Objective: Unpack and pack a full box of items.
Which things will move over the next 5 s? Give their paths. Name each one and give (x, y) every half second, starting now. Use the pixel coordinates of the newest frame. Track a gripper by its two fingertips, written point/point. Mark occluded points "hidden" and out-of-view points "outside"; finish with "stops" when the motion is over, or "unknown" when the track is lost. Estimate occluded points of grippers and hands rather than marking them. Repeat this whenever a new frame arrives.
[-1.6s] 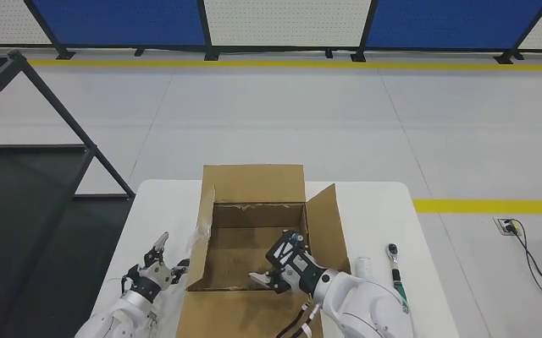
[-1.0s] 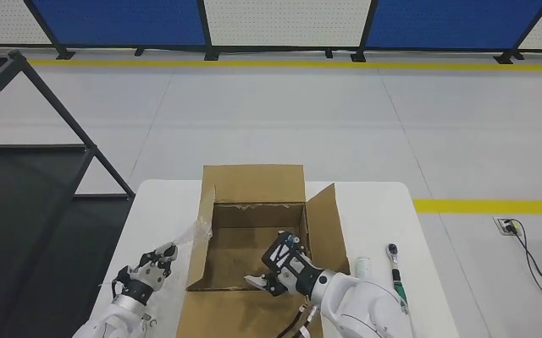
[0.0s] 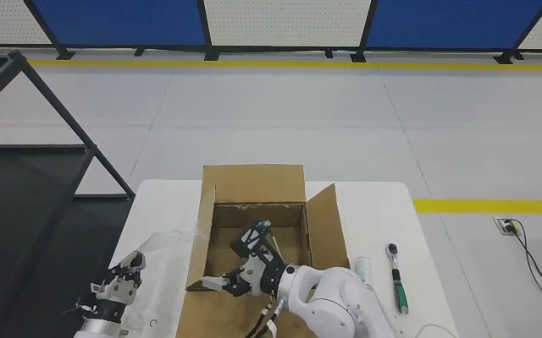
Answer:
open cardboard box: (257, 248) (254, 242) (252, 236) (252, 227) (257, 221) (261, 218) (263, 216) (263, 215) stops
clear packing tape strip: (169, 237) (165, 238) (161, 239) (163, 239) (172, 239) (173, 241) (171, 243) (167, 244) (162, 246) (156, 246) (151, 246)
robot's left gripper: (137, 251)/(136, 250) (128, 252)/(127, 252) (125, 252)/(125, 252) (127, 257)/(126, 257) (128, 261)/(128, 261) (127, 265)/(127, 265) (121, 269)/(121, 269) (117, 273)/(117, 273) (113, 279)/(112, 279) (109, 285)/(108, 285) (121, 288)/(99, 282)
robot's right gripper: (202, 283)/(243, 240) (193, 268)/(223, 250) (208, 252)/(209, 252) (218, 245)/(219, 244) (228, 235)/(228, 235) (233, 230)/(234, 230) (235, 227)/(235, 227) (235, 227)/(236, 227) (236, 224)/(236, 224) stops

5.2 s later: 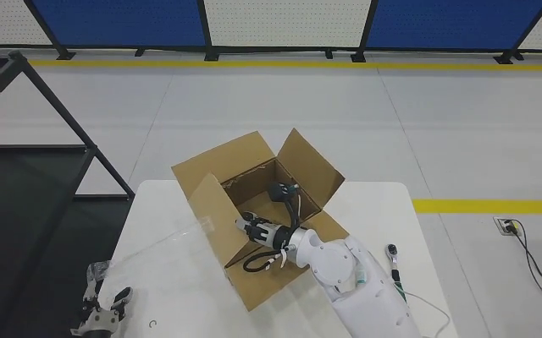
robot's left gripper: (129, 293)/(88, 282) (132, 298)/(83, 286) (136, 295)/(88, 282) (143, 291)/(97, 277) (152, 286)/(107, 270) (150, 288)/(106, 272) stops
robot's right gripper: (237, 220)/(237, 220) (236, 219)/(237, 219) (229, 215)/(248, 213) (195, 260)/(232, 227) (183, 261)/(186, 258) (173, 269)/(210, 246) (154, 281)/(195, 250) (154, 274)/(188, 253) (157, 253)/(173, 247) (161, 245)/(166, 244) (164, 242)/(164, 242)

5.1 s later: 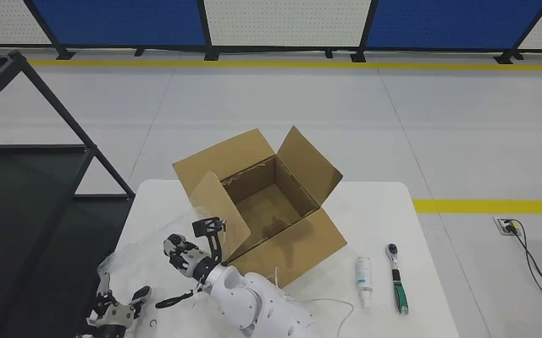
clear packing tape strip: (151, 238) (158, 237) (166, 235) (174, 233) (182, 253) stops
robot's left gripper: (147, 290)/(102, 275) (146, 290)/(101, 275) (149, 289)/(105, 273) (151, 288)/(108, 271) (155, 291)/(112, 274) (156, 292)/(113, 275) (162, 295)/(122, 276) (176, 301)/(143, 281) (179, 306)/(144, 289) (193, 321)/(165, 307) (194, 315)/(164, 302)
robot's right gripper: (165, 241)/(165, 241) (167, 240)/(167, 240) (158, 251)/(182, 247) (150, 261)/(191, 250) (145, 264)/(188, 249) (144, 266)/(190, 248) (145, 272)/(191, 248) (194, 268)/(237, 234) (223, 252)/(260, 229) (322, 179)/(353, 183) (329, 168)/(361, 174)

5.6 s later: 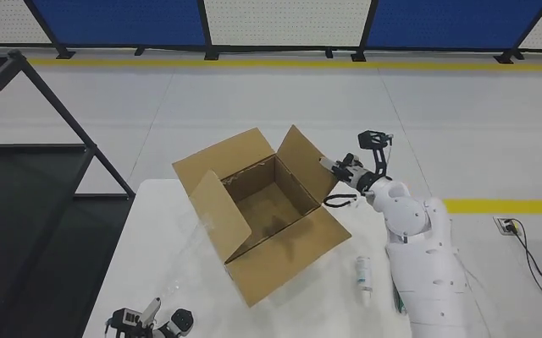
clear packing tape strip: (185, 256) (186, 252) (186, 248) (186, 245) (182, 243) (178, 242) (175, 240) stops
robot's left gripper: (190, 315)/(154, 300) (188, 312)/(153, 296) (191, 310)/(158, 292) (181, 294)/(148, 272) (183, 280)/(153, 256) (164, 269)/(126, 250) (159, 262)/(119, 245) (153, 256)/(110, 241) (144, 257)/(100, 243) (129, 266)/(81, 254) (126, 270)/(75, 259)
robot's right gripper: (319, 160)/(347, 161) (334, 168)/(334, 168) (344, 191)/(345, 191) (352, 201)/(353, 201) (349, 201)/(349, 201) (351, 200)/(351, 200) (353, 199)/(353, 199) (354, 200)/(354, 200) (355, 200)/(355, 200) (353, 198)/(353, 198) (353, 197)/(353, 197)

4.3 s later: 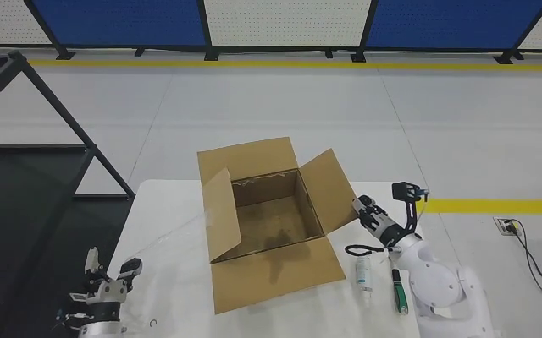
open cardboard box: (264, 215) (266, 216) (268, 217) (269, 219) (265, 228) stops
clear packing tape strip: (168, 237) (171, 238) (174, 240) (176, 242) (176, 243) stops
robot's left gripper: (136, 262)/(89, 250) (123, 268)/(73, 258) (141, 272)/(94, 260) (164, 276)/(126, 260) (171, 276)/(136, 258) (177, 275)/(143, 257) (180, 275)/(145, 258) (169, 274)/(130, 258) (169, 282)/(127, 265) (161, 278)/(110, 263) (164, 279)/(115, 263)
robot's right gripper: (354, 200)/(354, 200) (351, 197)/(352, 197) (358, 198)/(358, 198) (362, 214)/(362, 214) (359, 233)/(359, 233) (393, 231)/(417, 240) (393, 232)/(419, 242) (384, 277)/(426, 267) (389, 295)/(436, 276) (354, 295)/(394, 270) (351, 286)/(381, 272)

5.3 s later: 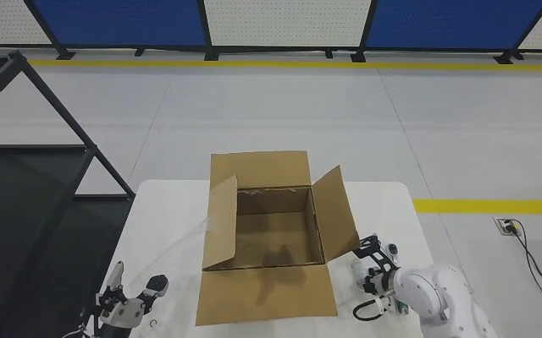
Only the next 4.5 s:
white plastic bottle: (363, 281) (362, 281) (375, 272) (377, 250) (379, 229) (358, 210) (301, 196) (287, 199) (278, 223) (278, 228)
robot's left gripper: (164, 278)/(115, 263) (163, 278)/(113, 263) (162, 277)/(111, 263) (162, 278)/(111, 264) (164, 279)/(112, 265) (162, 280)/(109, 268) (155, 283)/(100, 272) stops
robot's right gripper: (359, 284)/(372, 278) (358, 287)/(370, 281) (371, 276)/(384, 271) (399, 244)/(415, 236) (392, 239)/(408, 230) (349, 202)/(365, 187) (283, 198)/(296, 189) (281, 207)/(293, 199) (273, 228)/(284, 222) (273, 236)/(283, 230)

